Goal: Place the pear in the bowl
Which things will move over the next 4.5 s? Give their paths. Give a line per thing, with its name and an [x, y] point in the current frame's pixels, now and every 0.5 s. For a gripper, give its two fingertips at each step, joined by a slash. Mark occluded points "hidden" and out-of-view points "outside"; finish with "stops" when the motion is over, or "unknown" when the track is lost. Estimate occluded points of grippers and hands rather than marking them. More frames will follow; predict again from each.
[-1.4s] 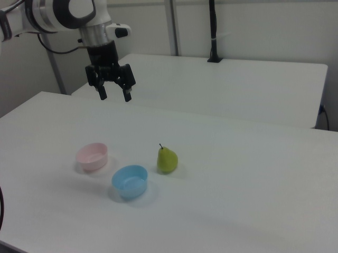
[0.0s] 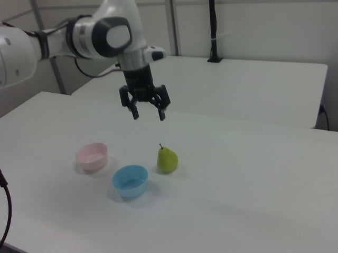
green pear: [167, 160] [167, 160] [167, 160] [167, 160] [168, 160] [146, 146] [116, 130] [103, 137] [90, 144] [91, 149]
gripper: [163, 119]/[139, 118] [175, 141]/[152, 140] [178, 154]/[156, 153] [177, 160]/[158, 159] [176, 161]/[160, 160] [170, 149]/[155, 149] [118, 130]/[103, 129] [88, 138]/[73, 138] [93, 145]/[79, 144] [98, 147]/[80, 146]

